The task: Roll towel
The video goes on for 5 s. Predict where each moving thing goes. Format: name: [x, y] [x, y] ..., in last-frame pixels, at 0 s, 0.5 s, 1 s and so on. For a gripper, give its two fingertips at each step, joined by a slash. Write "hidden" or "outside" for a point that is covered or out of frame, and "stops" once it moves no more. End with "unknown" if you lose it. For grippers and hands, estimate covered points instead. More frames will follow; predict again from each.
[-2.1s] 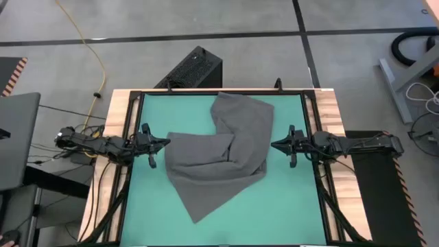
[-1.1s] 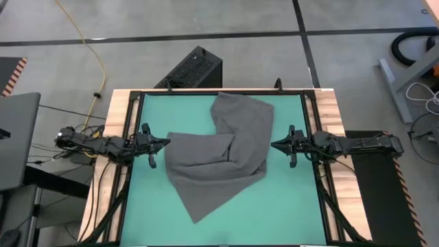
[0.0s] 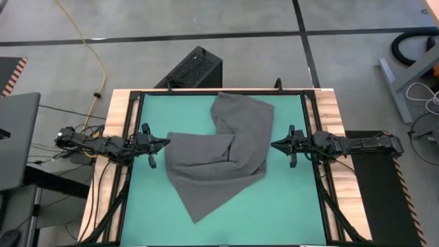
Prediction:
robot's left gripper: [170, 140]/[170, 140] [170, 141]/[170, 141] [173, 149]/[173, 149] [179, 155]/[179, 155] [178, 147]/[178, 148] [171, 139]/[174, 144] [171, 138]/[174, 144] [171, 138]/[174, 144] [171, 136]/[173, 142] [172, 130]/[175, 137] [175, 135]/[177, 139]
robot's right gripper: [270, 145]/[270, 143] [270, 144]/[270, 142] [277, 131]/[276, 129] [278, 114]/[278, 114] [244, 110]/[247, 107] [211, 112]/[218, 107] [210, 119]/[216, 113] [209, 109]/[209, 108] [238, 100]/[238, 99] [244, 114]/[245, 114] [243, 115]/[244, 114]

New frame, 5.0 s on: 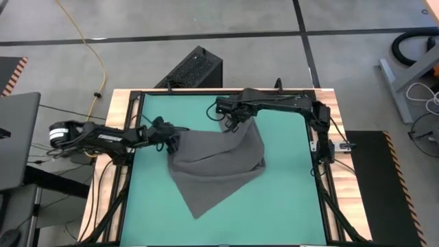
gray towel: [216, 161] [228, 168] [229, 171] [229, 171] [229, 171] [227, 169] [219, 161] [211, 139] [210, 123] [210, 130] [211, 142]
robot's left gripper: [175, 135]/[177, 139] [181, 172]/[181, 172] [180, 179]/[180, 179] [179, 180]/[179, 180] [179, 180]/[179, 180] [182, 182]/[182, 182] [171, 171]/[171, 171] [128, 117]/[128, 117] [139, 134]/[139, 134] [145, 190]/[145, 190] [151, 168]/[151, 168]
robot's right gripper: [243, 115]/[244, 114] [256, 108]/[257, 108] [251, 125]/[255, 119] [226, 132]/[228, 124] [226, 135]/[229, 128] [223, 116]/[223, 115] [241, 76]/[241, 75] [297, 26]/[298, 26] [292, 77]/[292, 77] [285, 131]/[285, 131] [285, 117]/[285, 117]

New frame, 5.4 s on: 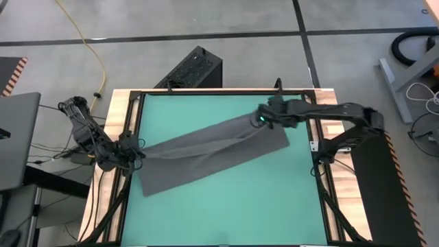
gray towel: [211, 152] [212, 152] [212, 151] [214, 152] [218, 153] [222, 154] [223, 160] [223, 162] [223, 161] [226, 160] [230, 167]
robot's left gripper: [146, 158]/[146, 158] [146, 159]/[146, 159] [147, 157]/[147, 157] [146, 155]/[146, 155] [145, 158]/[145, 158] [150, 164]/[150, 164] [153, 173]/[153, 174] [147, 164]/[149, 170] [161, 167]/[162, 176] [168, 176]/[168, 181] [169, 150]/[169, 152]
robot's right gripper: [273, 111]/[274, 111] [271, 110]/[271, 110] [268, 109]/[272, 107] [256, 130]/[262, 126] [240, 154]/[245, 148] [254, 166]/[258, 159] [246, 165]/[249, 157] [236, 166]/[239, 159] [238, 161]/[241, 153] [253, 162]/[257, 155] [243, 190]/[246, 184]

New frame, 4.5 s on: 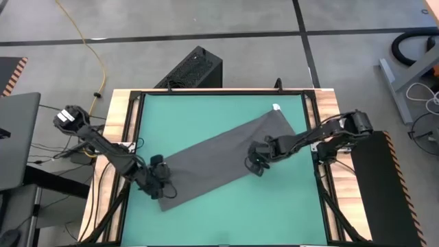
gray towel: [226, 160] [230, 167] [227, 166] [225, 166] [223, 168] [218, 163] [204, 168] [209, 176] [209, 173] [208, 169] [204, 165]
robot's left gripper: [168, 176]/[168, 181] [169, 150]/[169, 152] [178, 146]/[179, 147] [173, 145]/[174, 147] [182, 124]/[183, 126] [178, 142]/[178, 142] [180, 137]/[180, 137] [181, 156]/[181, 156] [179, 127]/[179, 127] [186, 120]/[186, 120] [196, 103]/[196, 103]
robot's right gripper: [253, 162]/[257, 155] [243, 190]/[246, 184] [252, 173]/[254, 166] [258, 180]/[262, 174] [243, 190]/[245, 183] [256, 187]/[259, 180] [241, 213]/[243, 206] [219, 169]/[220, 161] [220, 176]/[219, 169] [233, 182]/[231, 174] [255, 194]/[251, 187]

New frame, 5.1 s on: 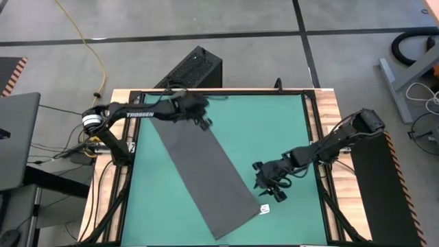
gray towel: [203, 165] [203, 165] [203, 165] [203, 165] [203, 165] [202, 165] [201, 165] [199, 165] [197, 164] stops
robot's left gripper: [207, 110]/[207, 110] [220, 184]/[220, 184] [223, 223]/[221, 231] [216, 229]/[212, 238] [217, 226]/[213, 233] [217, 227]/[217, 227] [216, 232]/[216, 232] [214, 234]/[214, 234] [209, 237]/[209, 238] [204, 237]/[204, 238] [194, 241]/[194, 242]
robot's right gripper: [259, 198]/[254, 190] [263, 208]/[256, 202] [262, 214]/[255, 208] [261, 219]/[255, 212] [257, 217]/[253, 210] [255, 213]/[255, 212] [251, 204]/[251, 204] [241, 200]/[241, 200] [233, 197]/[233, 197] stops

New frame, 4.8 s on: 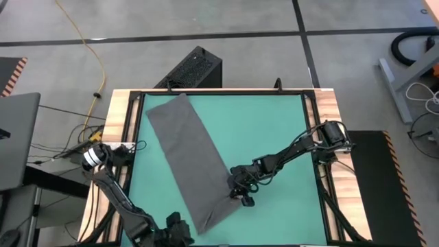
robot's left gripper: [196, 242]/[196, 243] [211, 222]/[211, 223] [218, 221]/[218, 221] [213, 219]/[213, 219] [211, 217]/[211, 217] [210, 216]/[210, 216] [209, 215]/[209, 215] [209, 215]/[209, 215] [211, 214]/[212, 218] [206, 227]/[207, 238] [205, 224]/[206, 234]
robot's right gripper: [233, 196]/[233, 195] [233, 196]/[233, 195] [232, 194]/[232, 194] [232, 194]/[232, 193] [232, 194]/[231, 193] [237, 189]/[235, 182] [244, 207]/[238, 199] [240, 209]/[235, 201] [238, 205]/[238, 204] stops

